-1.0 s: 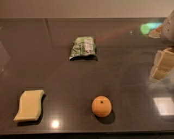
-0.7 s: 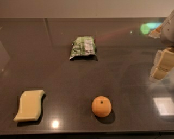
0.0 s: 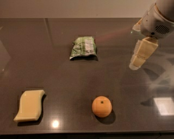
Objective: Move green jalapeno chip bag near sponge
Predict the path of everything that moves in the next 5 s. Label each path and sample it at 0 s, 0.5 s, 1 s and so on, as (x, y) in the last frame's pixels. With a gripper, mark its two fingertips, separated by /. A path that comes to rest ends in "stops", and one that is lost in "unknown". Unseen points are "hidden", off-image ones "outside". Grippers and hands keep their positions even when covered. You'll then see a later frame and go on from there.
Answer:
green jalapeno chip bag: (83, 48) (83, 48) (83, 48) (83, 48) (83, 48) (83, 48) (84, 48) (83, 48) (80, 50) (75, 59) (66, 68)
robot gripper: (133, 68)/(133, 29) (113, 63)/(120, 28) (95, 60)/(104, 29) (85, 60)/(95, 33) (81, 60)/(91, 36) (81, 61)/(89, 40) (83, 57)/(88, 45) (84, 54)/(86, 48) (82, 53)/(83, 48) (78, 60)/(79, 55) (70, 69)/(71, 64)

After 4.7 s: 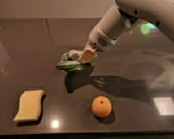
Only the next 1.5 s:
green jalapeno chip bag: (73, 62) (63, 71) (55, 78) (57, 85)
robot gripper: (76, 64)/(77, 58) (66, 72)/(67, 67) (58, 79)/(60, 73) (59, 83)/(61, 68)

